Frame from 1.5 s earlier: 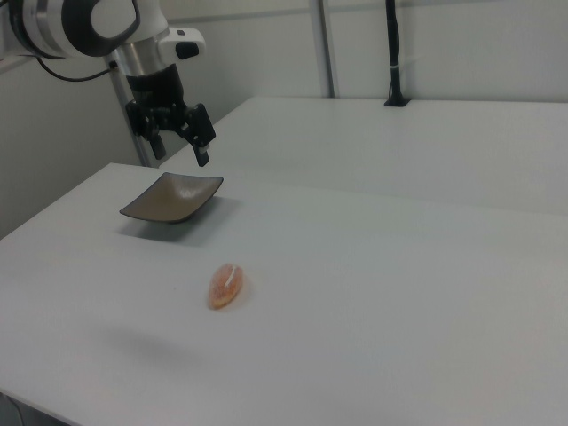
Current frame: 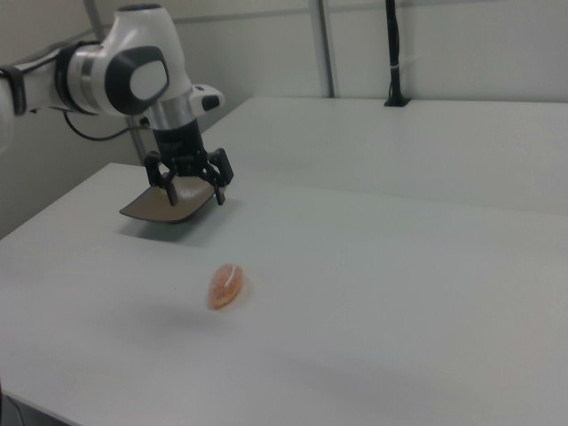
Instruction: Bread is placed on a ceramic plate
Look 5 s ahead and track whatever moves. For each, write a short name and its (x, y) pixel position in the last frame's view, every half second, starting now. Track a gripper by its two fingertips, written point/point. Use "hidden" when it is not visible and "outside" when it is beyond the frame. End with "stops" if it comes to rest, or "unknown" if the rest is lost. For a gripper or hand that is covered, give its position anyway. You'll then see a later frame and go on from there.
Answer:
oval bread roll: (225, 286) (225, 286) (225, 286) (224, 286) (222, 286) (218, 262) (201, 226) (177, 185) (176, 190) (175, 195) (176, 198)
gripper: (221, 203)/(178, 203) (232, 235)/(192, 234) (239, 264)/(201, 264) (243, 286)/(206, 287) (235, 292)/(216, 293) (230, 283)/(221, 283) (215, 222)/(208, 222) (187, 192)/(180, 192) (174, 193)/(168, 193) (180, 196)/(172, 195) (190, 199)/(163, 197)

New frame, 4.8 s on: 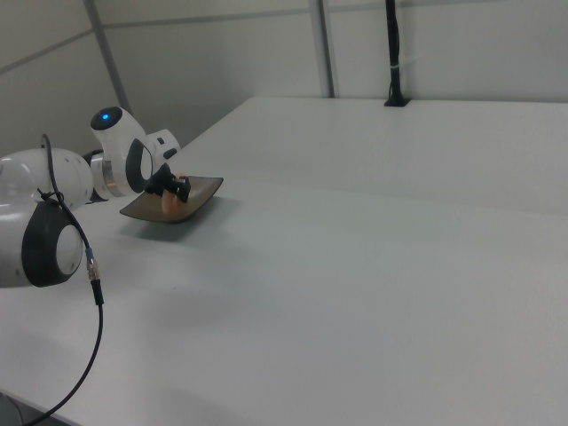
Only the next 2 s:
gripper: (185, 200)/(170, 198) (192, 199)/(162, 197) (191, 174)/(161, 172) (186, 141)/(155, 140) (170, 162)/(140, 157)

